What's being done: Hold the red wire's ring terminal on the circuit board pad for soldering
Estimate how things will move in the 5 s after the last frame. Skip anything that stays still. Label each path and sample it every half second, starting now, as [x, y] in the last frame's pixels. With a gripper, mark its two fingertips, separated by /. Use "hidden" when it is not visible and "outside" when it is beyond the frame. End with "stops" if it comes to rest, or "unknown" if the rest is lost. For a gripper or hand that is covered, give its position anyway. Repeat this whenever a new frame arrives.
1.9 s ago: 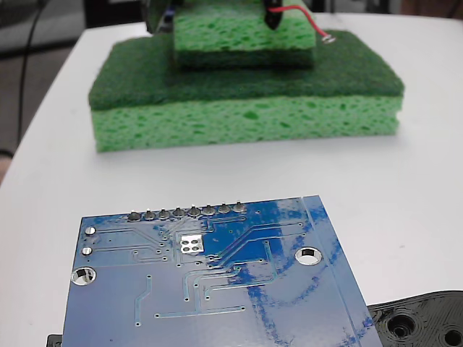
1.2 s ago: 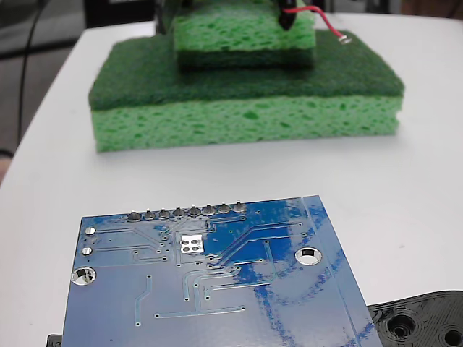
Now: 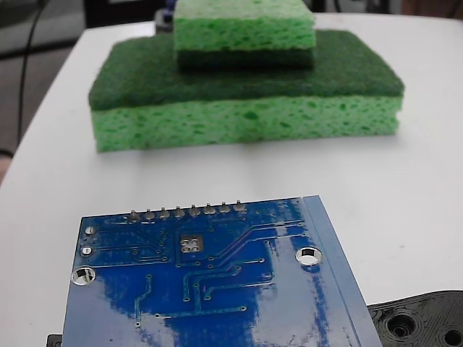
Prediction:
red wire with ring terminal: hidden [228, 43] [225, 92] [220, 127] [196, 152] [176, 158] [173, 163] [173, 169] [178, 185] stops
metal soldering iron: hidden hidden hidden hidden hidden hidden hidden hidden hidden [323, 184] [322, 216]
black robot gripper: outside [14, 36]/[191, 38] [12, 55]/[185, 62] [9, 64]/[179, 80] [9, 77]/[166, 101] [4, 82]/[151, 109] [1, 85]/[148, 114] [1, 89]/[148, 119] [6, 100]/[153, 134] stops

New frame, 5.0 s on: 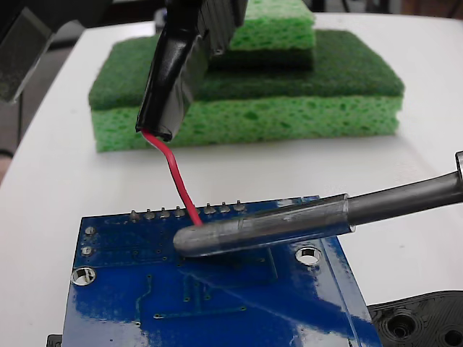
red wire with ring terminal: [179, 185] [179, 185] [179, 185] [179, 184] hidden hidden hidden hidden hidden [325, 3] [350, 12]
black robot gripper: [7, 101]/[154, 134] [7, 101]/[154, 134] [7, 101]/[154, 134] [7, 101]/[154, 134] outside outside outside outside outside [166, 28]/[285, 17] [189, 34]/[309, 25]

